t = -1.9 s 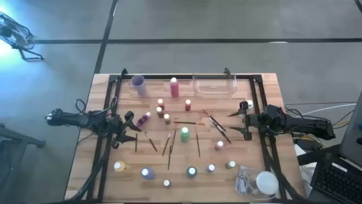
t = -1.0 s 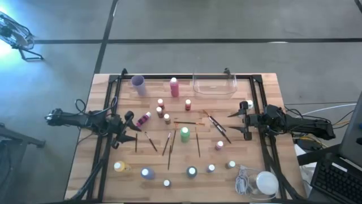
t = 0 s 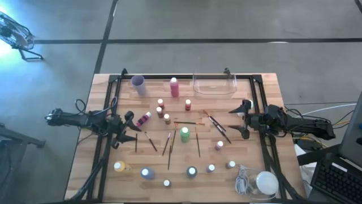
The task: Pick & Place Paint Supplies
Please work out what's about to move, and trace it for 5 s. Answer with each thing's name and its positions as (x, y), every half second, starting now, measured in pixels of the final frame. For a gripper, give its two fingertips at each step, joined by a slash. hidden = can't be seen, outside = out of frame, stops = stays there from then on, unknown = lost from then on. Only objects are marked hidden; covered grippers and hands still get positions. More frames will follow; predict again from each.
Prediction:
robot's right gripper: (228, 126)/(228, 113) (233, 123)/(233, 108) (251, 115)/(251, 100) (245, 105)/(247, 93) (238, 102)/(243, 96) (244, 104)/(252, 98) (246, 106)/(256, 100) (245, 107)/(253, 101) stops

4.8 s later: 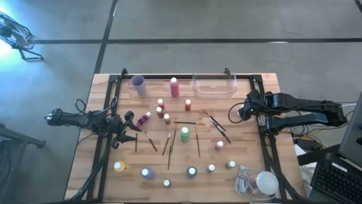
white paint bottle: (245, 108) (245, 108) (245, 107) (236, 104) (230, 89) (226, 77) stops
robot's right gripper: (246, 105)/(251, 102) (247, 104)/(250, 102) (246, 104)/(249, 102) (240, 102)/(243, 99) (234, 87)/(236, 84) (228, 72)/(231, 70) (224, 72)/(227, 70) (226, 72)/(229, 70) (226, 72)/(229, 70) (227, 72)/(231, 70) (226, 73)/(232, 69)

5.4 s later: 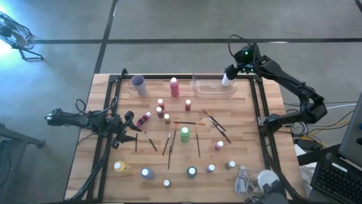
robot's right gripper: (228, 67)/(235, 63) (227, 59)/(235, 53) (213, 87)/(214, 76) (205, 103)/(205, 93) (216, 139)/(215, 130) (218, 155)/(219, 148) (214, 163)/(216, 154) (211, 165)/(214, 155) (210, 166)/(213, 157) (212, 169)/(217, 159) (210, 171)/(214, 161)

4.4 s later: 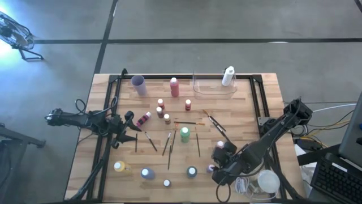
robot's right gripper: (212, 168)/(216, 158) (210, 172)/(214, 161) (210, 172)/(213, 163) (209, 171)/(212, 162) (208, 168)/(210, 160) (208, 167)/(209, 164) (205, 156)/(206, 152) (201, 123)/(202, 119) (209, 90)/(212, 86) (214, 73)/(217, 71) (214, 76)/(217, 74)

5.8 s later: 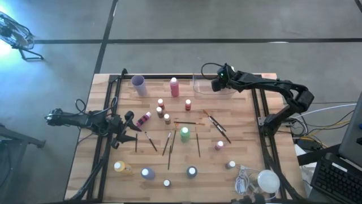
robot's right gripper: (222, 82)/(225, 81) (224, 81)/(227, 81) (226, 81)/(230, 80) (226, 82)/(231, 81) (226, 76)/(231, 75) (220, 80)/(223, 78) (205, 100)/(205, 100) (201, 101)/(201, 101) (202, 95)/(202, 95) (200, 99)/(200, 99) (208, 105)/(208, 105)

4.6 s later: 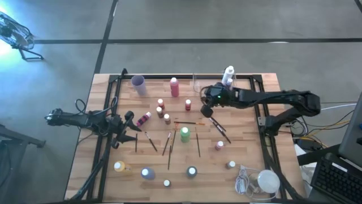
large black paint bottle: (192, 172) (192, 172) (192, 172) (192, 172) (192, 172) (192, 172) (192, 171) (191, 171) (191, 170) (192, 169) (200, 156)
robot's right gripper: (201, 99)/(201, 99) (210, 111)/(210, 111) (209, 159)/(209, 159) (203, 174)/(202, 169) (198, 175)/(197, 165) (196, 176)/(195, 165) (193, 176)/(192, 164) (191, 174)/(190, 164) (190, 172)/(190, 165) (190, 171)/(190, 165) (198, 156)/(199, 151)

